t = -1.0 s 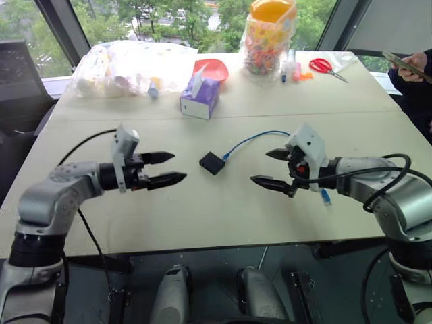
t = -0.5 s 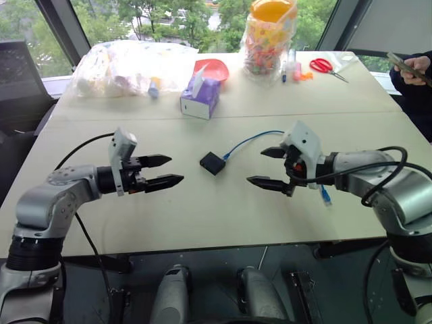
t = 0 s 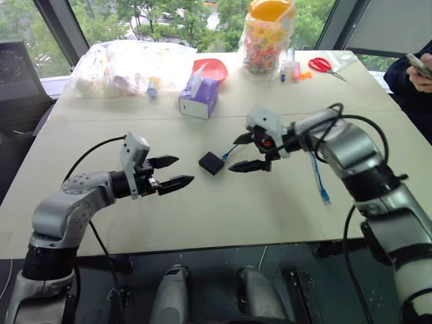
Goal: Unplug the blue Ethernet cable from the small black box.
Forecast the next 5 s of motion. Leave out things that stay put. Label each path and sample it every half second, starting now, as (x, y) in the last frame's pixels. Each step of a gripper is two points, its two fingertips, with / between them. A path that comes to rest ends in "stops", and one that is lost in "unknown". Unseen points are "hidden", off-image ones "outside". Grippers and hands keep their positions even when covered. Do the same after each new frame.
small black box: (212, 163) (212, 163) (210, 160) (208, 156) (205, 153) (203, 154) (199, 153) (201, 153) (202, 153) stops
blue Ethernet cable: (292, 147) (292, 147) (291, 149) (291, 152) (290, 154) (288, 154) (286, 157) (287, 159) (289, 160) (291, 161) (293, 161)
left gripper: (179, 159)/(194, 178) (178, 160)/(196, 178) (178, 154)/(196, 172) (181, 147)/(197, 162) (187, 140)/(202, 153) (199, 149)/(205, 158) (198, 150)/(202, 159) (200, 151)/(204, 159) stops
right gripper: (233, 142)/(228, 169) (225, 148)/(226, 173) (224, 149)/(225, 168) (224, 152)/(225, 163) (223, 152)/(224, 158) (222, 151)/(224, 157) (223, 137)/(221, 164) (220, 138)/(216, 156) (217, 151)/(215, 164) (217, 156)/(216, 162) (219, 157)/(218, 161)

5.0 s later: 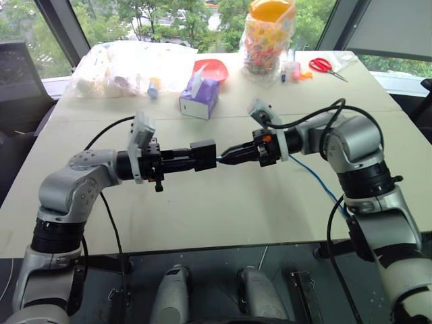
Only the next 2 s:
small black box: (204, 155) (210, 154) (209, 151) (208, 142) (206, 150)
blue Ethernet cable: (293, 161) (303, 165) (312, 152) stops
left gripper: (203, 153)/(207, 161) (209, 151)/(213, 160) (208, 148)/(212, 157) (205, 142)/(210, 149) (200, 151)/(207, 159)
right gripper: (219, 157)/(218, 161) (232, 156)/(229, 161) (244, 128)/(246, 132) (269, 114)/(253, 128) (274, 136)/(253, 145)

